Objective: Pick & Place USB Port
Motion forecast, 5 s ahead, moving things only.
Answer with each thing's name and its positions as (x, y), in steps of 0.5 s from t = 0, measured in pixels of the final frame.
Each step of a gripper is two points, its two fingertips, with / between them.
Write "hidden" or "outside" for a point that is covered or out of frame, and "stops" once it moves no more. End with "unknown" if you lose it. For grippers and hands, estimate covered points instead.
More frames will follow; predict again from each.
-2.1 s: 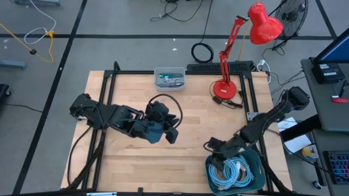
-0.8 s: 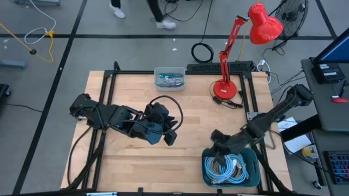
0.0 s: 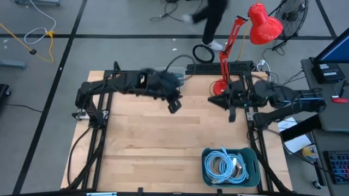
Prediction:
robot's left gripper: (180, 93)/(182, 97) (180, 86)/(181, 90) (177, 88)/(178, 91) (177, 87)/(178, 90) (177, 86)/(178, 90) (176, 86)/(177, 89) (177, 84)/(178, 88) (170, 96)/(171, 97) (149, 106)/(149, 106) (145, 114)/(145, 114) (143, 115)/(143, 115)
robot's right gripper: (207, 102)/(207, 102) (210, 102)/(210, 102) (214, 115)/(214, 115) (216, 118)/(216, 118) stops

